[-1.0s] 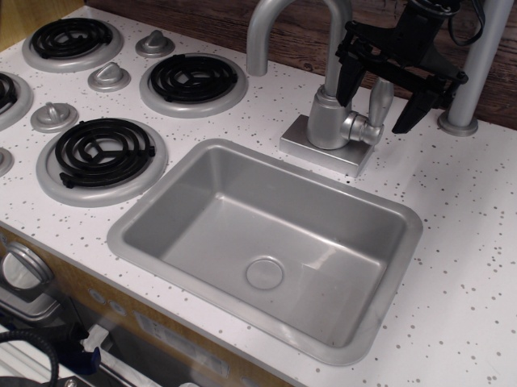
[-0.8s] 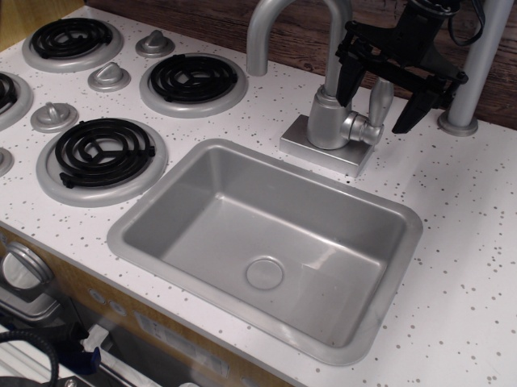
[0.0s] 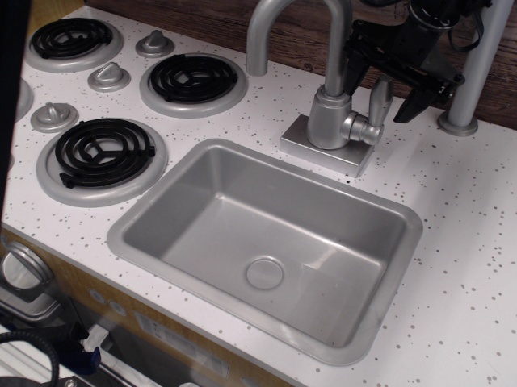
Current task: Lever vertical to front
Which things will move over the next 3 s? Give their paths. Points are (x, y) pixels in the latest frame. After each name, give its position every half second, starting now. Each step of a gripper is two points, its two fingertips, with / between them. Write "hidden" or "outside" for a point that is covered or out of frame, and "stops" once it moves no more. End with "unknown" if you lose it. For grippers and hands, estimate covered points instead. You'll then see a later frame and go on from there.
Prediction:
silver faucet lever: (378, 109) (378, 109) (375, 114) (367, 132) (361, 157) stops
black robot gripper: (348, 94)/(398, 122) (362, 96)/(393, 112) (359, 106)/(387, 119) (349, 136)/(377, 147) (339, 177)/(367, 188) (339, 176)/(367, 187) (340, 170)/(368, 181)

